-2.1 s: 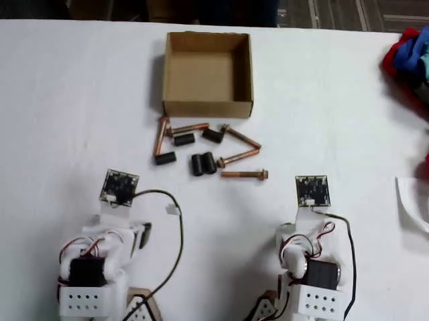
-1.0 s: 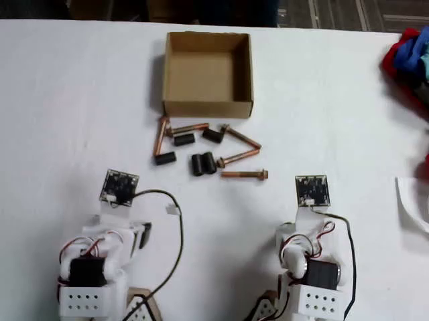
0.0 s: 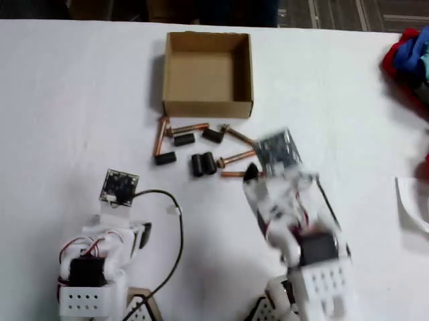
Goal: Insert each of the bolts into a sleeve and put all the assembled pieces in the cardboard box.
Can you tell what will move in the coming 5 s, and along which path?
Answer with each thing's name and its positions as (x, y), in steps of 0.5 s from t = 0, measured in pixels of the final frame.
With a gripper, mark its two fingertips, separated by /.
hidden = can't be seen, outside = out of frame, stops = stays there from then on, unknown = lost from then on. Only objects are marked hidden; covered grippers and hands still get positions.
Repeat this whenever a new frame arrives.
black sleeve: (197, 165) (197, 165) (195, 166) (189, 168) stops
left gripper: (121, 224)/(144, 227) (121, 224)/(144, 227) (121, 224)/(144, 227) (121, 224)/(144, 227) (121, 224)/(144, 227) (121, 224)/(144, 227) (121, 224)/(144, 227) (82, 179)/(125, 175) (93, 155)/(138, 153) (121, 133)/(157, 135) (141, 127)/(167, 129)
right gripper: (253, 163)/(270, 159) (216, 146)/(233, 141) (200, 163)/(217, 158) (201, 163)/(216, 158) (212, 151)/(226, 146) (223, 138)/(235, 134) (306, 189)/(318, 185) (320, 213)/(333, 210) stops

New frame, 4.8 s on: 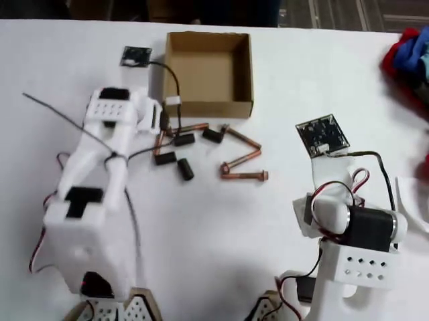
copper bolt: (161, 136) (156, 136) hidden hidden hidden (142, 146) (151, 128) (173, 89) (203, 81) (221, 88) (221, 88)
left gripper: (137, 127)/(166, 130) (147, 126)/(167, 128) (147, 122)/(157, 124) (138, 124)/(146, 125) (136, 132)/(144, 134) (141, 134)/(150, 137) (146, 123)/(156, 125) (166, 86)/(178, 89) (197, 79)/(209, 82) (216, 86)/(227, 90) (216, 86)/(227, 90)
right gripper: (320, 214)/(332, 210) (320, 214)/(332, 210) (320, 214)/(332, 210) (320, 212)/(332, 208) (297, 194)/(309, 190) (261, 170)/(273, 165) (229, 150)/(240, 147) (219, 144)/(231, 141) (218, 143)/(229, 140) (221, 140)/(233, 136) (222, 140)/(234, 136)

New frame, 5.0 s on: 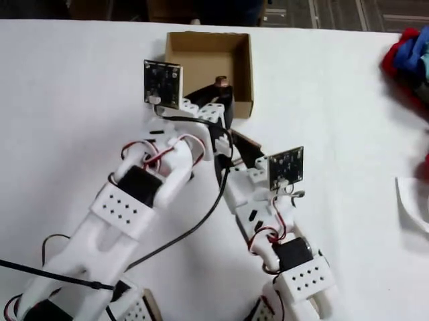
black sleeve: (228, 139) hidden hidden hidden (240, 148) hidden hidden hidden hidden hidden hidden
copper bolt: (221, 88) (231, 103) (230, 125) (233, 136) (237, 141) (245, 117) (250, 78) (240, 74) (237, 80) (236, 83) (233, 86)
left gripper: (216, 86)/(227, 90) (225, 100)/(236, 104) (224, 122)/(235, 127) (216, 126)/(231, 134) (203, 120)/(225, 130) (152, 127)/(177, 133) (85, 144)/(110, 142) (77, 154)/(103, 152) stops
right gripper: (222, 140)/(234, 136) (223, 140)/(235, 137) (224, 143)/(237, 140) (228, 146)/(240, 143) (233, 148)/(245, 145) (240, 119)/(252, 117) (244, 75)/(257, 74) (234, 71)/(247, 70) (230, 76)/(245, 75) (227, 78)/(246, 76) (230, 70)/(252, 68)

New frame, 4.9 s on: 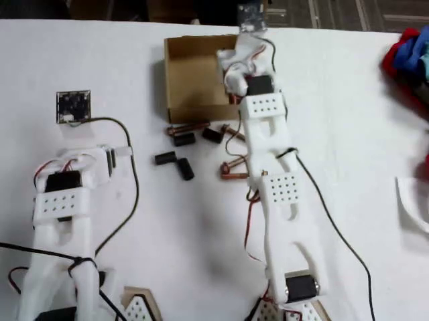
cardboard box: (210, 78) (205, 78) (199, 77) (193, 75) stops
black sleeve: hidden hidden (231, 87) (224, 87) hidden (223, 86) hidden hidden hidden (223, 86) (223, 86)
copper bolt: (233, 85) (234, 88) (231, 90) (223, 90) hidden (222, 90) hidden hidden hidden (222, 90) (222, 90)
left gripper: (79, 156)/(104, 154) (79, 156)/(104, 154) (79, 156)/(104, 154) (79, 156)/(104, 154) (66, 165)/(91, 160) (25, 188)/(46, 177) (18, 194)/(39, 181) (45, 182)/(68, 175) (101, 169)/(124, 171) (192, 158)/(210, 174) (239, 162)/(246, 182)
right gripper: (226, 68)/(248, 66) (246, 81)/(266, 80) (256, 91)/(275, 91) (251, 98)/(270, 96) (218, 110)/(236, 105) (183, 149)/(201, 142) (185, 161)/(202, 154) (203, 143)/(217, 138) (263, 143)/(275, 141) (366, 174)/(377, 179) (384, 234)/(393, 242)

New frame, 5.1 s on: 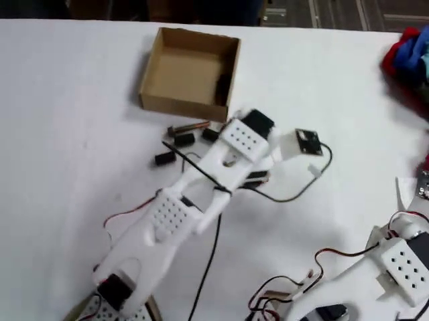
black sleeve: hidden hidden hidden hidden (250, 160) (232, 159) (235, 156) (238, 154) (242, 154) hidden hidden
copper bolt: (245, 176) hidden (236, 144) (223, 119) (220, 101) (229, 97) (227, 97) (231, 98) (242, 104) (243, 104) (237, 121)
copper bolt: (241, 160) (241, 160) (238, 151) stops
left gripper: (248, 163)/(253, 184) (247, 171)/(249, 182) (240, 140)/(241, 148) (221, 114)/(229, 121) (215, 97)/(227, 102) (223, 95)/(234, 98) (221, 95)/(233, 98) (225, 97)/(237, 100) (236, 102)/(248, 106) (237, 103)/(249, 107) (231, 119)/(243, 122)
right gripper: (388, 245)/(396, 255) (393, 252)/(402, 261) (379, 241)/(387, 250) (303, 192)/(313, 194) (244, 162)/(256, 159) (227, 161)/(238, 157) (229, 158)/(241, 154) (232, 156)/(244, 152) (236, 156)/(248, 152) stops

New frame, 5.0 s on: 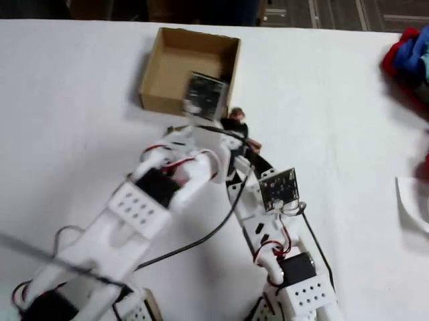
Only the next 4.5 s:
black sleeve: hidden (253, 150) (256, 146) (278, 122) hidden hidden hidden (212, 84) stops
copper bolt: (237, 121) (247, 143) (255, 142) (269, 106) (235, 62) hidden hidden (212, 89) stops
left gripper: (231, 119)/(243, 122) (239, 136)/(253, 144) (225, 126)/(247, 138) (116, 114)/(143, 119) (95, 140)/(125, 142) (92, 140)/(124, 140) stops
right gripper: (237, 156)/(249, 152) (247, 152)/(259, 148) (251, 147)/(263, 144) (263, 110)/(276, 108) (226, 62)/(239, 60) (214, 74)/(230, 72) (201, 86)/(221, 83) (231, 73)/(252, 73) (247, 76)/(267, 78) (246, 76)/(266, 78)

